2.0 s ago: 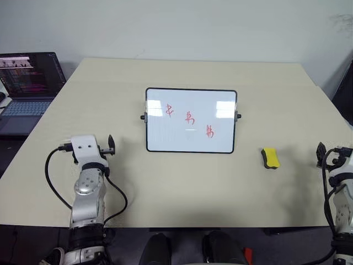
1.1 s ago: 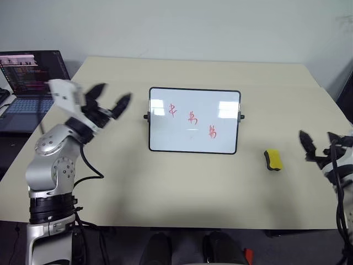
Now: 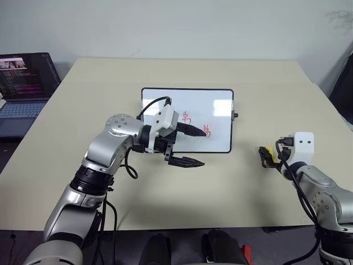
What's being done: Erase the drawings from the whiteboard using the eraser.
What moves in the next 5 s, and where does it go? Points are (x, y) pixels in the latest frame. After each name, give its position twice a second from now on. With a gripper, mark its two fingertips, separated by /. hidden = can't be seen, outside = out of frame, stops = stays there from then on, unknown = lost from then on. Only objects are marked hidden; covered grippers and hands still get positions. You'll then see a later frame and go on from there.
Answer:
yellow and black eraser: (270, 158) (270, 158) (269, 156) (271, 155) (271, 155) (271, 154) (272, 154) (236, 131) (185, 112) hidden hidden
left gripper: (206, 135)/(205, 164) (207, 134)/(205, 163) (208, 134)/(206, 163) (206, 133)/(205, 162) (205, 135)/(205, 164) (204, 136)/(204, 166) (201, 137)/(202, 166) (155, 124)/(168, 145) (136, 121)/(152, 137) (137, 120)/(154, 136) (141, 119)/(158, 135)
right gripper: (260, 147)/(284, 145) (258, 149)/(282, 145) (258, 151)/(280, 147) (262, 148)/(276, 145) (259, 149)/(281, 145) (261, 148)/(279, 145) (263, 148)/(277, 145) (226, 130)/(239, 123) (178, 114)/(189, 103) (170, 112)/(180, 101) (167, 111)/(177, 100)

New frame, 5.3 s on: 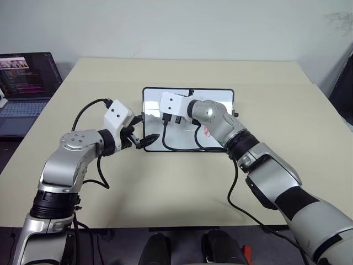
yellow and black eraser: hidden hidden hidden hidden hidden (222, 139) (211, 128) (196, 112) hidden hidden hidden
left gripper: (143, 118)/(160, 135) (143, 119)/(160, 135) (145, 119)/(161, 135) (146, 118)/(162, 134) (144, 117)/(160, 132) (141, 117)/(158, 130) (140, 120)/(157, 132) (145, 124)/(161, 136) (148, 122)/(163, 136) (149, 123)/(165, 136) (150, 124)/(165, 137)
right gripper: (166, 110)/(176, 99) (168, 111)/(177, 98) (167, 115)/(175, 103) (165, 115)/(173, 103) (183, 124)/(193, 114) (206, 136)/(219, 128) (201, 129)/(214, 121) (188, 114)/(199, 105) (188, 120)/(198, 109) (189, 124)/(199, 113) (191, 127)/(200, 116)

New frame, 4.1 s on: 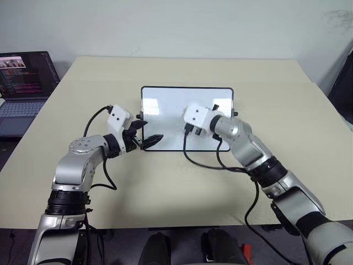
yellow and black eraser: hidden hidden hidden hidden hidden hidden hidden hidden (213, 136) (218, 140) (215, 123)
left gripper: (148, 122)/(164, 135) (149, 123)/(165, 136) (151, 124)/(166, 138) (150, 126)/(165, 140) (150, 128)/(165, 141) (150, 128)/(165, 142) (150, 129)/(165, 142) (153, 125)/(168, 139) (163, 121)/(176, 139) (167, 120)/(178, 137) (169, 121)/(180, 139)
right gripper: (188, 121)/(198, 111) (189, 124)/(199, 114) (191, 127)/(200, 116) (191, 127)/(200, 116) (188, 130)/(196, 117) (183, 127)/(191, 114) (184, 126)/(193, 114) (187, 119)/(198, 110) (201, 134)/(215, 128) (207, 139)/(221, 132) (207, 126)/(219, 116)

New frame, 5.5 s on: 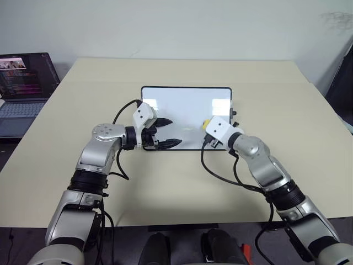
yellow and black eraser: (211, 128) (211, 137) (211, 124) (211, 118) (215, 137) (215, 119) (211, 128) (210, 131) (218, 126) (266, 146) (266, 150)
left gripper: (173, 122)/(182, 141) (175, 123)/(184, 141) (179, 123)/(188, 142) (176, 124)/(186, 143) (172, 124)/(183, 142) (173, 124)/(183, 141) (174, 125)/(184, 142) (174, 125)/(184, 142) (179, 125)/(189, 144) (209, 140)/(212, 165) (230, 142)/(232, 167)
right gripper: (204, 131)/(215, 121) (205, 141)/(215, 131) (204, 128)/(215, 118) (204, 121)/(215, 111) (209, 141)/(219, 130) (208, 123)/(219, 113) (204, 132)/(215, 121) (204, 135)/(214, 125) (210, 128)/(222, 119) (257, 141)/(272, 140) (258, 144)/(273, 142)

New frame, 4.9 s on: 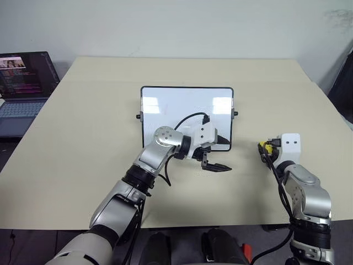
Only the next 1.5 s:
left gripper: (230, 144)/(232, 169) (229, 137)/(232, 162) (225, 131)/(229, 155) (201, 123)/(210, 145)
right gripper: (258, 144)/(272, 142) (256, 144)/(276, 142) (254, 144)/(279, 141) (260, 140)/(284, 139)

